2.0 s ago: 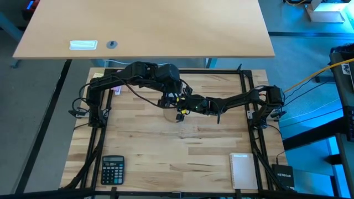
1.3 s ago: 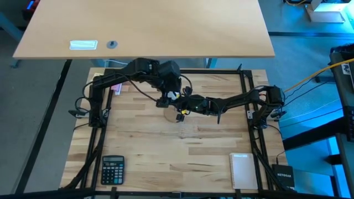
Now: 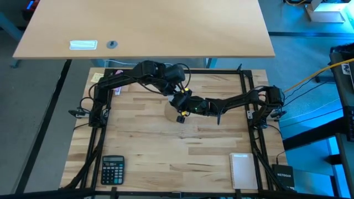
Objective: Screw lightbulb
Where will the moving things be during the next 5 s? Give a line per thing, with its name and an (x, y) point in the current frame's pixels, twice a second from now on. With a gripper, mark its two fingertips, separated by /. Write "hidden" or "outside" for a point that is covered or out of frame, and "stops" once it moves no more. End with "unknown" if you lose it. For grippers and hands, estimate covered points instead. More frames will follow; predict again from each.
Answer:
robot's left gripper: (172, 91)/(180, 99) (171, 82)/(177, 92) (173, 79)/(175, 92) (181, 81)/(181, 95) (176, 85)/(172, 99) (175, 88)/(175, 99) (172, 90)/(179, 97) (173, 90)/(179, 100) (174, 89)/(179, 100) (174, 89)/(178, 100) (174, 86)/(172, 99)

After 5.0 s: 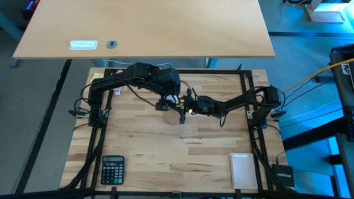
robot's left gripper: (174, 86)/(172, 99) (177, 89)/(173, 101) (172, 90)/(177, 99) (174, 88)/(182, 101) (170, 82)/(168, 99) (172, 89)/(171, 106) (168, 84)/(169, 100) (166, 89)/(167, 104) (171, 97)/(171, 112) (169, 105)/(170, 120) (168, 106)/(169, 121)

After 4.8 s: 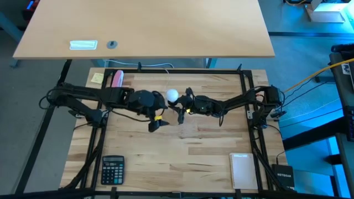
robot's left gripper: (168, 110)/(169, 125) (167, 85)/(171, 100) (172, 90)/(174, 106) (172, 93)/(175, 101) (171, 92)/(180, 98) (175, 82)/(177, 96) (174, 90)/(171, 103) (175, 93)/(173, 103) (172, 93)/(179, 100) (170, 93)/(177, 101) (169, 86)/(172, 99)

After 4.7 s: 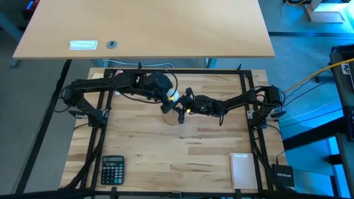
white lightbulb: (173, 96) (172, 96) (172, 96) (173, 96) (174, 96) (173, 96) (173, 96) (171, 97) (163, 104) (155, 106) (155, 106)
lamp socket with round wooden base: (172, 113) (172, 113) (172, 113) (172, 113) (172, 113) (172, 113) (172, 113) (171, 114) (164, 121) (157, 123) (157, 123)
robot's left gripper: (170, 93)/(176, 103) (171, 88)/(171, 101) (177, 91)/(173, 103) (176, 91)/(175, 100) (172, 94)/(179, 99) (173, 94)/(179, 102) (169, 91)/(176, 102) (167, 89)/(174, 100) (158, 89)/(164, 101) (155, 93)/(157, 107) (158, 100)/(157, 114)
robot's right gripper: (169, 106)/(171, 101) (169, 106)/(171, 101) (169, 106)/(171, 101) (169, 106)/(171, 101) (169, 106)/(171, 101) (169, 106)/(171, 101) (169, 106)/(171, 101) (167, 109)/(169, 104) (159, 115)/(160, 110) (153, 118)/(153, 112) (153, 118)/(154, 112)

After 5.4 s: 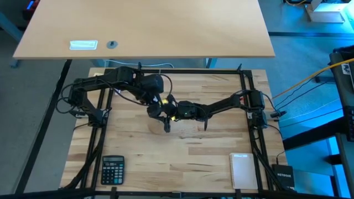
robot's left gripper: (155, 102)/(158, 110) (155, 104)/(165, 109) (154, 94)/(162, 101) (159, 79)/(166, 89) (160, 92)/(155, 104) (157, 100)/(151, 111) (158, 103)/(153, 113) (155, 103)/(160, 110) (159, 102)/(163, 108) (157, 97)/(156, 108) (159, 102)/(152, 112)

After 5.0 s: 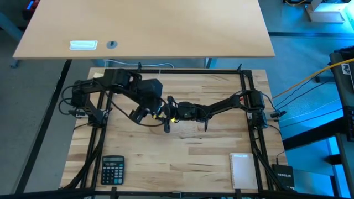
robot's left gripper: (159, 102)/(152, 112) (159, 103)/(152, 112) (156, 104)/(157, 111) (159, 102)/(162, 107) (166, 93)/(168, 100) (166, 90)/(170, 98) (164, 89)/(169, 103) (160, 91)/(158, 107) (158, 102)/(152, 117) (156, 103)/(154, 114) (153, 104)/(160, 109)

